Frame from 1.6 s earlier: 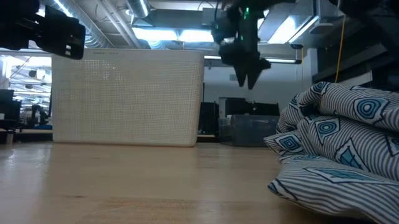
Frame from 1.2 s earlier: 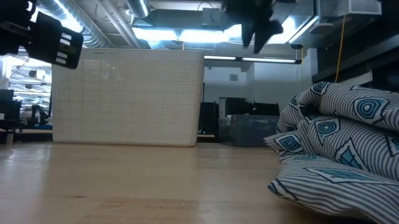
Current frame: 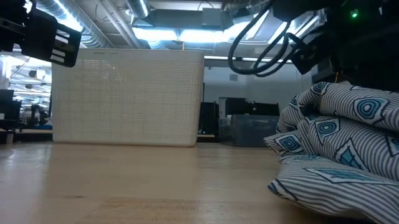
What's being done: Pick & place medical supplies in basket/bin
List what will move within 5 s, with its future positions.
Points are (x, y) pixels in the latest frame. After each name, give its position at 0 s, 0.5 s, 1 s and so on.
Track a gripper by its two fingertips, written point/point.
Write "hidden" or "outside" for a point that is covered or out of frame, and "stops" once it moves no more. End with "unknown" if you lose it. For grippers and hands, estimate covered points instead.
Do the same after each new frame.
robot's left gripper: (48, 27)/outside (47, 31)/outside (48, 31)/outside (44, 29)/outside (37, 30)/outside (38, 29)/outside (38, 31)/outside (38, 32)/outside (38, 34)/outside (40, 36)/outside (41, 36)/outside
robot's right gripper: (383, 121)/(376, 116) (369, 121)/(362, 116) (351, 108)/(353, 106) (269, 67)/(278, 74) (318, 77)/(329, 81) (343, 98)/(356, 103) (348, 112)/(360, 115) (353, 131)/(365, 132) (353, 144)/(364, 144) (326, 126)/(328, 127) (269, 80)/(270, 80)

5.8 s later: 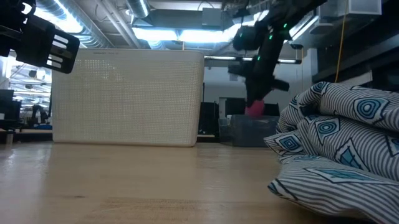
pink bandage roll: (254, 109) (259, 123) (258, 125) (257, 128) (256, 134) stops
robot's left gripper: (41, 36)/outside (41, 36)/outside (41, 36)/outside (41, 36)/outside (41, 37)/outside (41, 39)/outside (29, 37)/outside (17, 34)/outside (27, 37)/outside stops
robot's right gripper: (248, 108)/(250, 108) (254, 127)/(255, 127) (251, 126)/(253, 126) (247, 125)/(252, 126) (244, 122)/(249, 124) (243, 98)/(248, 99) (281, 92)/(286, 91) (292, 109)/(298, 112) (305, 137)/(311, 139) (293, 128)/(298, 130) (297, 130)/(302, 133)

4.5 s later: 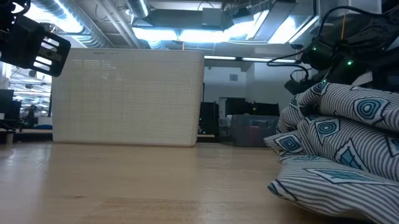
pink bandage roll: (256, 134) (256, 134) (256, 134) (254, 134) (251, 134) (248, 134) stops
red bandage roll: hidden hidden hidden hidden hidden (281, 124) (275, 94) (256, 76) (247, 95) (251, 113) (253, 124)
robot's left gripper: (25, 36)/outside (25, 37)/outside (25, 39)/outside (31, 40)/outside (31, 40)/outside (30, 40)/outside (30, 40)/outside (45, 44)/outside (35, 42)/outside stops
robot's right gripper: (293, 128)/(298, 130) (297, 130)/(302, 133) (294, 133)/(300, 137) (282, 131)/(286, 134) (285, 133)/(285, 134) (282, 117)/(283, 118) (277, 88)/(277, 89) (253, 67)/(254, 68) (242, 91)/(243, 92) (247, 117)/(248, 117) (250, 124)/(251, 125)

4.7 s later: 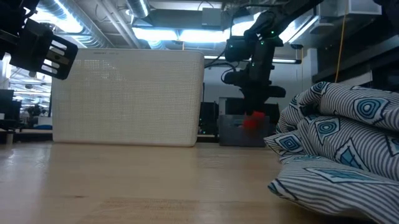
red bandage roll: (253, 121) (253, 126) (253, 131) (254, 133) stops
robot's left gripper: (35, 42)/outside (35, 42)/outside (35, 42)/outside (35, 41)/outside (35, 40)/outside (47, 44)/outside (27, 39)/outside (33, 42)/outside (33, 42)/outside (33, 41)/outside (31, 50)/outside
robot's right gripper: (249, 118)/(250, 118) (250, 125)/(251, 125) (246, 125)/(252, 126) (230, 96)/(241, 99) (226, 38)/(236, 45) outside outside outside outside (303, 62)/(296, 64) (278, 74)/(271, 83)

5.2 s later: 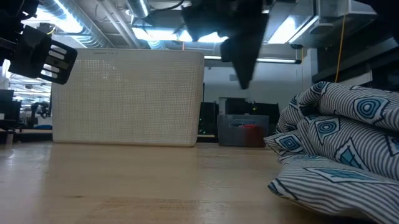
striped patterned hospital gown: (349, 152) (349, 152) (349, 152) (350, 153) (355, 153) (360, 157) (364, 161) (342, 162) (291, 131) (256, 90) (237, 62)
robot's left gripper: (30, 53)/outside (41, 43)/outside (49, 46)/(6, 21) (55, 49)/(18, 26) (54, 50)/(17, 27) (53, 50)/(16, 27) (52, 50)/(14, 26) (49, 51)/(9, 25) (48, 51)/(9, 25) (49, 52)/(9, 27) (49, 54)/(9, 29)
robot's right gripper: (249, 81)/(247, 89) (226, 86)/(227, 93) (315, 77)/(303, 100) (349, 120)/(332, 144) outside/(367, 148) outside outside/(380, 180) (381, 178)/(381, 178) (269, 92)/(269, 92) (229, 9)/(229, 9) outside

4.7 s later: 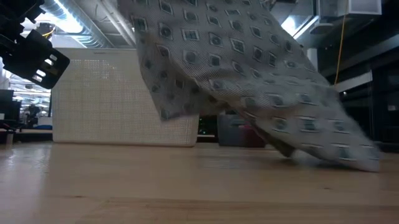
striped patterned hospital gown: (245, 76) (231, 52) (217, 28) (201, 14) (177, 38) (153, 62) (134, 83) (132, 91) (130, 99) (130, 104) (130, 105)
robot's left gripper: (49, 54)/(9, 29) (49, 54)/(10, 30) (54, 55)/(17, 32) (54, 55)/(18, 32) (54, 56)/(18, 34) (54, 57)/(18, 36) (55, 57)/(19, 36) (56, 57)/(21, 36) (63, 60)/(32, 40) (61, 59)/(29, 39) (73, 38)/(43, 19)
robot's right gripper: outside outside outside outside outside (166, 24)/(166, 24) (170, 53)/(170, 53) (171, 74)/(171, 74) (160, 70)/(161, 71) (155, 65)/(164, 68) (155, 27)/(163, 32)

